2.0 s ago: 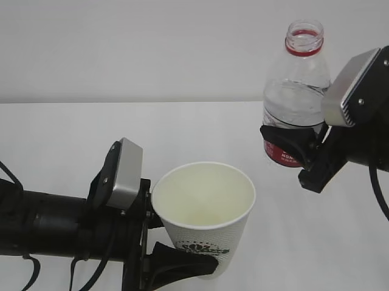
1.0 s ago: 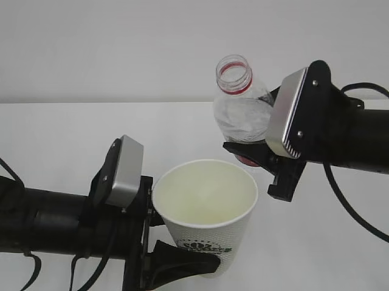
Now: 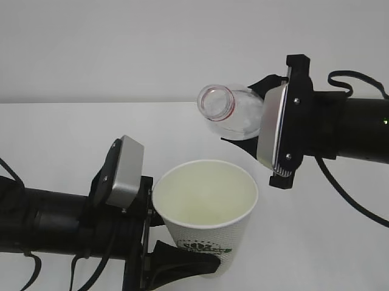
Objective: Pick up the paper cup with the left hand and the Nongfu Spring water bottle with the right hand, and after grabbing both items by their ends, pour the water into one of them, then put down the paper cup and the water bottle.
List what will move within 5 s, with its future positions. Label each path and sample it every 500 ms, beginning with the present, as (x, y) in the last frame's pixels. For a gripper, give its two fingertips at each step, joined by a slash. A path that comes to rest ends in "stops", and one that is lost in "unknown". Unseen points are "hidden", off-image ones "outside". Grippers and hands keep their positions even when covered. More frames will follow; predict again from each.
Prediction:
white paper cup: (205, 214) (204, 212) (202, 210) (201, 209) (201, 210) (201, 212) (201, 213) (196, 207) (194, 203) stops
clear water bottle with red label: (236, 112) (237, 111) (237, 111) (238, 107) (239, 97) (240, 87) stops
robot's left gripper: (210, 223)/(215, 260) (208, 221)/(214, 258) (206, 218)/(212, 254) (207, 218)/(212, 254) (207, 217)/(213, 253) (209, 218)/(213, 254) (209, 224)/(213, 262) (204, 213)/(208, 249) stops
robot's right gripper: (226, 134)/(231, 100) (229, 128)/(233, 93) (231, 123)/(234, 89) (231, 118)/(234, 83) (229, 105)/(232, 70) (231, 92)/(237, 56) (230, 87)/(235, 51) stops

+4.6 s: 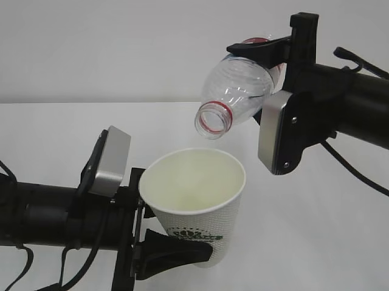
clear water bottle with red label: (239, 85) (239, 84) (239, 84) (238, 82) (238, 82) (238, 82) (239, 81) (239, 81) (239, 81) (239, 78) (239, 76)
robot's right gripper: (231, 87)/(234, 51) (231, 85)/(233, 50) (231, 85)/(233, 50) (230, 82)/(232, 46) (230, 82)/(232, 46) (230, 82)/(232, 46) (230, 81)/(233, 46) (230, 81)/(233, 46) (230, 81)/(233, 45) (230, 77)/(234, 41) (230, 75)/(234, 39)

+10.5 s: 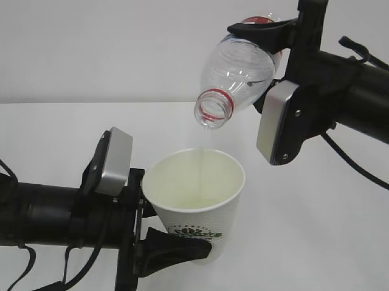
robot's left gripper: (202, 211)/(207, 245) (202, 211)/(207, 245) (202, 211)/(207, 245) (202, 211)/(207, 245) (202, 211)/(207, 245) (202, 211)/(207, 245) (201, 211)/(206, 245) (201, 212)/(206, 245) (201, 217)/(205, 252) stops

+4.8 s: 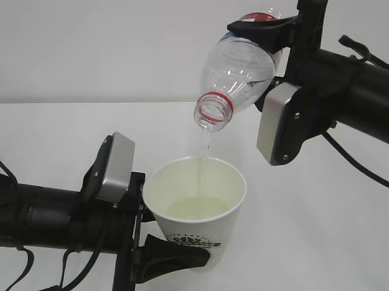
clear water bottle with red label: (240, 68) (240, 66) (240, 65) (240, 64) (240, 64) (240, 63) (240, 60) (241, 56) stops
robot's right gripper: (231, 67)/(235, 30) (230, 65)/(235, 28) (231, 64)/(235, 27) (230, 63)/(235, 26) (230, 63)/(235, 25) (230, 63)/(235, 25) (229, 59)/(235, 20) (229, 55)/(235, 16) (230, 53)/(238, 14) stops

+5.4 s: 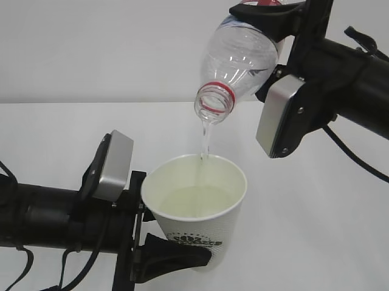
clear water bottle with red label: (242, 54) (242, 52) (242, 51) (242, 49) (243, 46) (245, 41) (250, 33) (261, 25) (275, 28) (293, 31) (314, 29)
robot's right gripper: (231, 52)/(238, 13) (231, 49)/(238, 11) (231, 46)/(238, 7) (230, 46)/(238, 6) (230, 45)/(239, 5) (229, 46)/(241, 4) (229, 44)/(245, 2) (235, 36)/outside (245, 50)/(269, 15) (264, 56)/(293, 29) (283, 53)/(314, 34)

